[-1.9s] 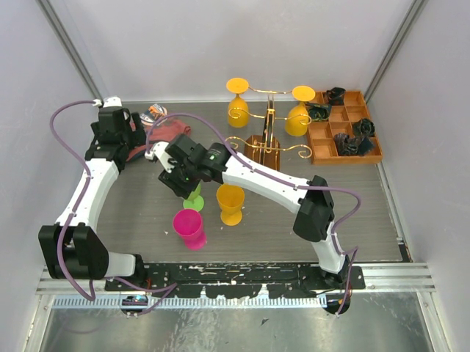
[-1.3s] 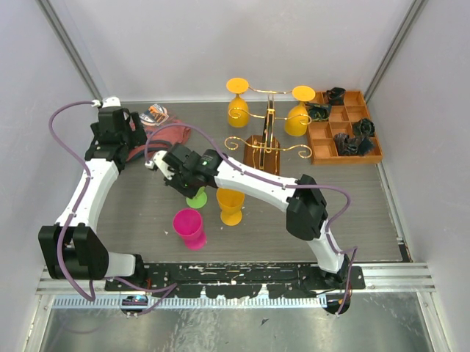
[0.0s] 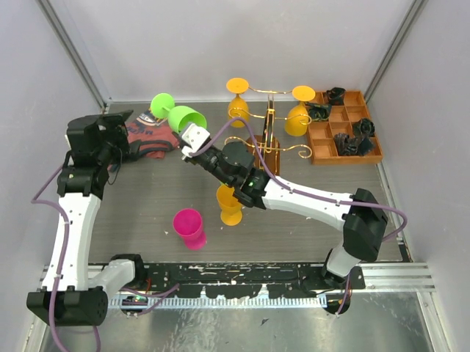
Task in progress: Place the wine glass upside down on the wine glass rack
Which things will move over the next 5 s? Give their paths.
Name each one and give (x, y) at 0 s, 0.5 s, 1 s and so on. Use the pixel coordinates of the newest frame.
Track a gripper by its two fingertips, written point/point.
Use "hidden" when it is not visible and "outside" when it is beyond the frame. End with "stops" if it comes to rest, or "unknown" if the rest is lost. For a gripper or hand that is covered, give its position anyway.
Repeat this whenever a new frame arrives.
green wine glass: (181, 115) (166, 122) (158, 119) (155, 116) (152, 114) (155, 113) (158, 112) (157, 111) (152, 114) (154, 126) (177, 131)
robot's left gripper: (139, 139)/(131, 112) (141, 125)/(133, 105) (145, 120)/(140, 104) (148, 111)/(146, 105) (146, 110)/(144, 105) (147, 108)/(146, 105) (150, 107)/(149, 104) (149, 99)/(149, 97) (130, 88)/(130, 87) (139, 104)/(140, 104) (183, 111)/(184, 112)
robot's right gripper: (173, 132)/(173, 131) (161, 140)/(161, 140) (153, 135)/(153, 135) (149, 133)/(149, 133) (147, 131)/(148, 131) (148, 130)/(148, 130) (149, 133)/(151, 130) (153, 136)/(156, 131) (164, 135)/(171, 125) (206, 103)/(218, 92) (226, 101)/(238, 91)

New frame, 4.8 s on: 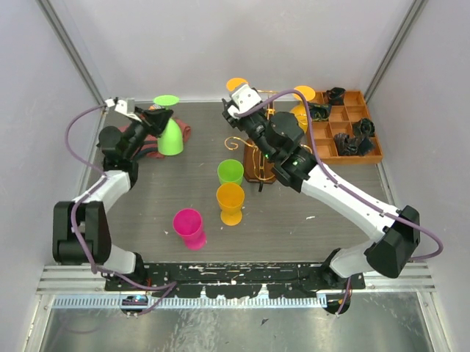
green wine glass: (169, 130) (196, 133) (212, 134) (217, 132) (226, 133) (235, 136) (236, 135) (240, 136) (239, 132) (234, 130) (233, 130)
robot's left gripper: (169, 108)/(170, 109) (201, 115)/(202, 117) (219, 119)/(220, 120) (225, 117)/(226, 118) (232, 118)/(233, 119) (238, 121)/(238, 123) (240, 121)/(240, 122) (243, 123)/(244, 124) (244, 116)/(245, 117) (239, 113)/(239, 114) (234, 116)/(235, 117)
robot's right gripper: (223, 99)/(235, 89) (233, 101)/(245, 91) (236, 100)/(249, 91) (237, 100)/(250, 90) (236, 101)/(248, 92) (235, 103)/(247, 94) (234, 104)/(246, 95) (233, 105)/(244, 96) (234, 105)/(245, 96) stops

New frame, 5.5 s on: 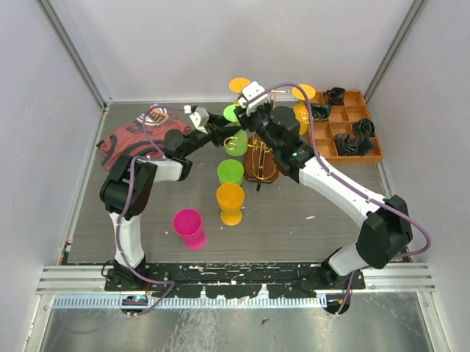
green wine glass: (231, 178) (231, 178) (231, 178) (231, 178) (231, 178) (231, 180) (215, 172) (188, 153) (171, 107) (184, 85) (204, 78)
robot's left gripper: (235, 117)/(240, 125) (213, 122)/(220, 130) (204, 132)/(214, 140) (213, 155)/(220, 162) (220, 157)/(226, 161) (224, 165)/(224, 166) (221, 165)/(221, 165) (172, 144)/(172, 144) (150, 99)/(150, 99) (174, 80)/(174, 80) (190, 83)/(190, 83)
robot's right gripper: (237, 106)/(249, 98) (237, 106)/(249, 98) (238, 96)/(254, 87) (241, 91)/(258, 82) (242, 94)/(260, 86) (243, 95)/(261, 87) (244, 96)/(261, 88) (242, 98)/(260, 91) (234, 88)/(253, 84) (242, 53)/(248, 62) (233, 55)/(230, 68)

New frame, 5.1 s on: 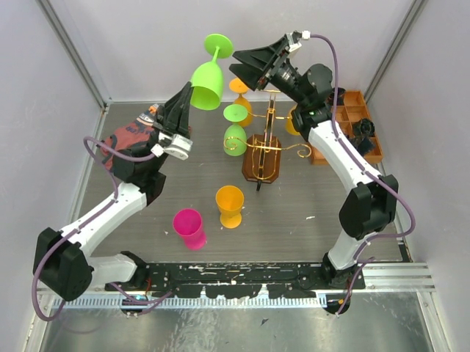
green wine glass: (210, 76) (210, 75) (212, 75) (214, 76) (210, 73) (247, 60) (309, 74) (330, 125) (321, 140) (314, 145) (309, 148)
robot's left gripper: (192, 83)/(192, 83) (195, 82)/(195, 82) (197, 83)/(197, 83) (197, 82)/(197, 82) (194, 80)/(203, 85) (188, 95)/(202, 104) (172, 81)/(189, 88) (146, 78)/(165, 79) (152, 80)/(170, 82) (154, 77)/(170, 79) (152, 75)/(169, 77)
robot's right gripper: (232, 55)/(229, 67) (222, 61)/(218, 73) (216, 61)/(212, 73) (212, 59)/(209, 66) (212, 53)/(212, 54) (254, 31)/(255, 32) (319, 53)/(322, 53) (339, 116)/(341, 116) (322, 125)/(324, 125) (314, 129)/(316, 129) (308, 134)/(309, 133)

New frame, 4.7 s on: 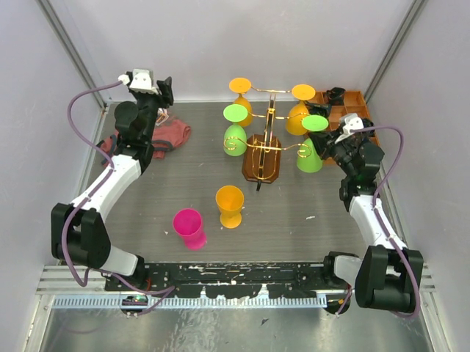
green wine glass: (311, 147) (306, 148) (299, 145) (296, 140) (301, 137) (305, 139) (304, 141) (299, 140) stops
robot's left gripper: (153, 75)/(169, 77) (152, 75)/(168, 76) (151, 74)/(168, 76) (152, 74)/(168, 76) (153, 76)/(170, 78) (155, 77)/(171, 79) (155, 76)/(173, 78) (151, 79)/(172, 81) (159, 96)/(181, 102) (169, 125)/(188, 133) (167, 139)/(187, 146)
robot's right gripper: (311, 132)/(313, 131) (305, 134)/(306, 133) (297, 131)/(298, 130) (296, 126)/(297, 125) (302, 122)/(304, 121) (308, 123)/(310, 122) (301, 128)/(303, 127) (308, 134)/(326, 130) (333, 112)/(356, 109) (245, 110)/(267, 99) (212, 172)/(226, 159)

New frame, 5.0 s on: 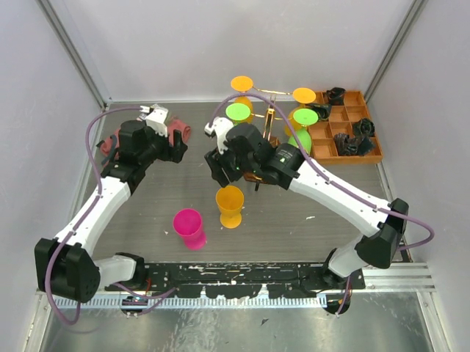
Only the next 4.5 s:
orange wine glass: (230, 206) (230, 206) (230, 206) (222, 191) (201, 151) (191, 109) (174, 106) (167, 113) (165, 116) (166, 117)
robot's left gripper: (167, 140)/(187, 146) (164, 141)/(184, 147) (163, 146)/(183, 152) (158, 142)/(180, 145) (143, 105)/(167, 99) (137, 119)/(141, 96) (152, 123)/(149, 103) (156, 122)/(154, 108) (155, 118)/(154, 110) (156, 109)/(156, 109)
robot's right gripper: (214, 176)/(227, 164) (219, 206)/(229, 196) (217, 215)/(227, 205) (223, 203)/(223, 203) (199, 165)/(200, 164) (191, 126)/(191, 126) (176, 125)/(176, 125) (171, 131)/(171, 131) (169, 135)/(169, 135) (170, 138)/(171, 137)

